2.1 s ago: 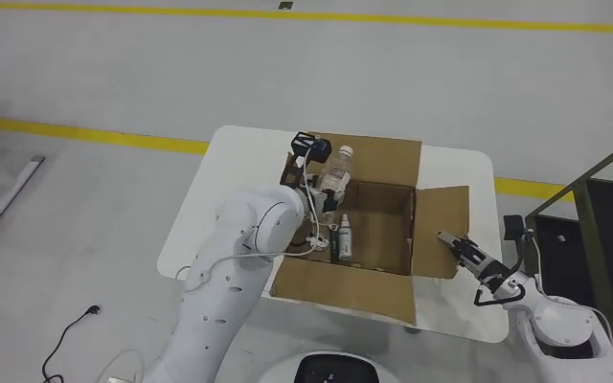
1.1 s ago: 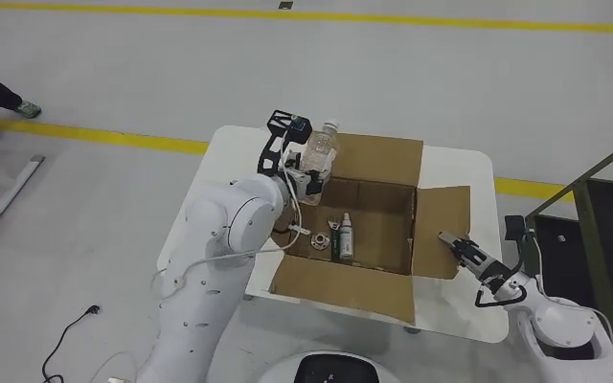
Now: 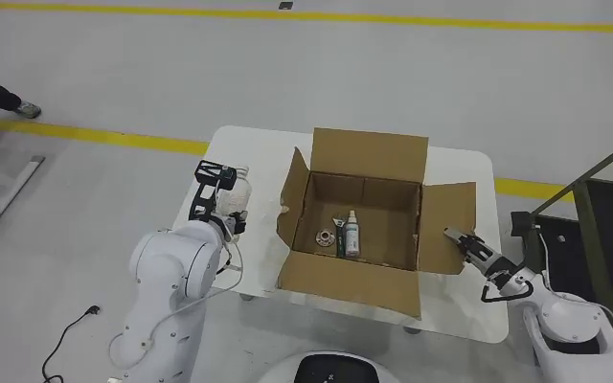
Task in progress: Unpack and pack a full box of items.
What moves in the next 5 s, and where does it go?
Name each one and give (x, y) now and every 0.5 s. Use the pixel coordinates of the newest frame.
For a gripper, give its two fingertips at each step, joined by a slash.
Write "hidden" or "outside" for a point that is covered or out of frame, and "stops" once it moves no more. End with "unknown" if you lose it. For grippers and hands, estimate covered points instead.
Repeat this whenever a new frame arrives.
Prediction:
clear plastic water bottle: (233, 201) (237, 218) (240, 239) (243, 250) (246, 258) stops
left gripper: (219, 208)/(246, 214) (223, 224)/(249, 229) (227, 243)/(251, 247) (230, 251)/(253, 256) (232, 254)/(256, 261) (228, 248)/(261, 259) (225, 243)/(261, 255) (222, 238)/(261, 251) stops
right gripper: (445, 231)/(448, 234) (454, 231)/(457, 234) (456, 232)/(459, 234) (451, 232)/(454, 235) (443, 233)/(447, 236) (436, 226)/(440, 229) (416, 215)/(421, 214) (397, 203)/(403, 199) (377, 195)/(385, 189) (356, 206)/(373, 199) (342, 214)/(365, 207)

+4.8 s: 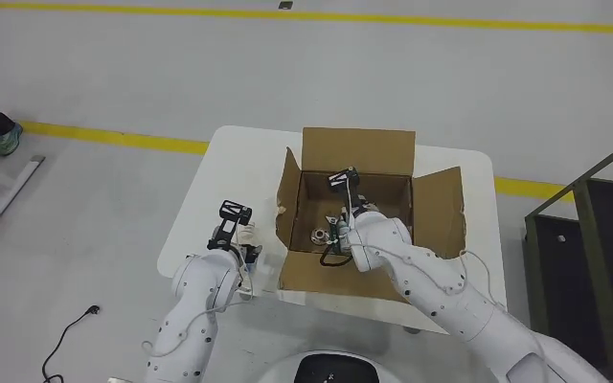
small white spray bottle: (346, 231) (346, 231) (346, 231) (346, 231) (346, 231) (346, 231) (346, 229) (349, 217) (352, 186) (356, 164) (411, 180)
right gripper: (343, 212)/(366, 204) (341, 217)/(363, 211) (338, 221)/(359, 217) (338, 224)/(358, 220) (338, 226)/(356, 223) (339, 228)/(354, 225) (340, 228)/(353, 226) (343, 216)/(356, 214) (345, 186)/(360, 184) (349, 166)/(365, 163) (404, 184)/(420, 180)

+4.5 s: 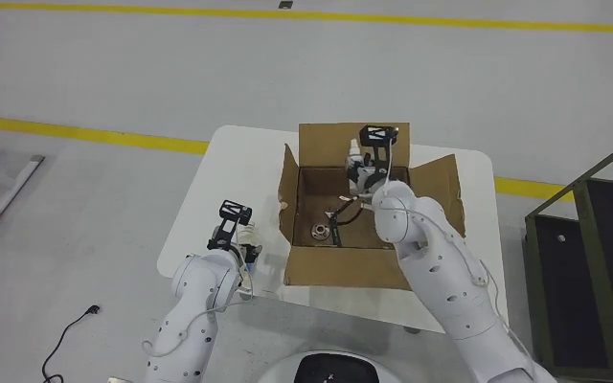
small white spray bottle: (356, 164) (411, 180) (466, 196) (521, 213) (495, 237) (468, 260) (442, 284) (442, 287) (442, 288) hidden hidden
right gripper: (349, 166)/(365, 163) (404, 184)/(420, 180) (458, 201)/(475, 197) (513, 219)/(531, 214) (488, 239)/(504, 235) (462, 259)/(477, 257) (436, 280)/(450, 279) (440, 269)/(457, 271) (469, 227)/(485, 224) (423, 197)/(435, 191) (354, 221)/(365, 215)

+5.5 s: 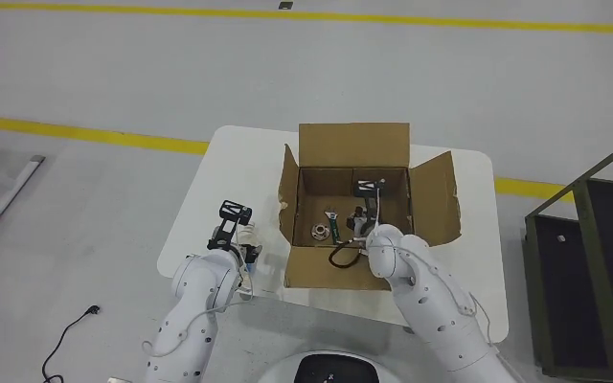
right gripper: (350, 219)/(361, 213) (326, 216)/(338, 213) (322, 216)/(336, 212) (322, 216)/(336, 212) (323, 216)/(336, 213) (324, 219)/(338, 215) (325, 221)/(339, 217) (327, 222)/(339, 219) (330, 220)/(340, 217) (333, 214)/(345, 211) (331, 211)/(345, 208)

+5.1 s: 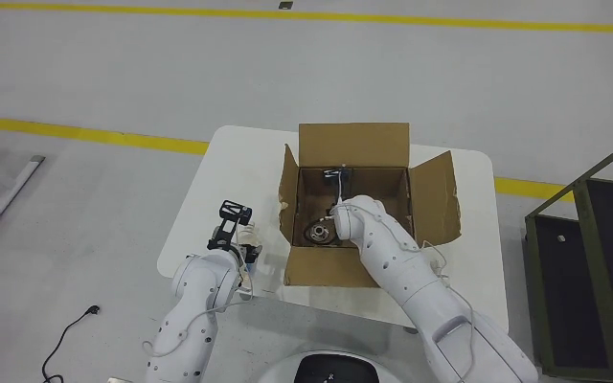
right gripper: (329, 212)/(344, 209) (325, 212)/(342, 209) (333, 206)/(351, 204) (335, 215)/(352, 213) (333, 223)/(349, 221) (334, 224)/(350, 222) (333, 226)/(349, 224) (335, 227)/(347, 225) (336, 228)/(345, 226) (340, 223)/(348, 221) (336, 223)/(345, 221)

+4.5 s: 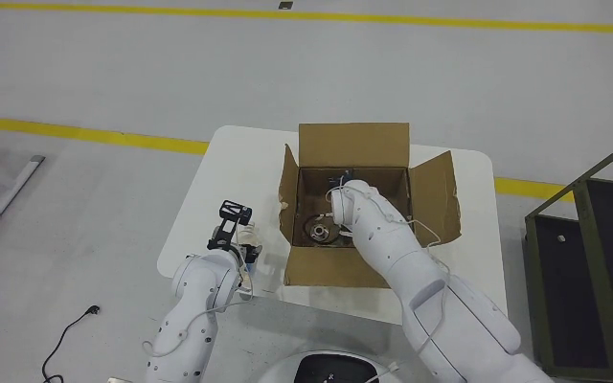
clear plastic water bottle: (246, 258) (243, 258) (240, 258) (236, 259) (233, 259) stops
open cardboard box: (360, 207) (356, 206) (351, 205) (347, 204) (343, 203) stops
green-handled adjustable wrench: (345, 228) (341, 228) (338, 227) (335, 227) (331, 227) (329, 227) (329, 227) hidden hidden hidden hidden
round metal flange: (320, 232) (316, 232) (313, 232) (309, 232) (306, 232) stops
right gripper: (340, 223)/(348, 221) (336, 223)/(345, 221) (333, 222)/(341, 220) (329, 222)/(338, 220) (326, 221)/(335, 220) stops

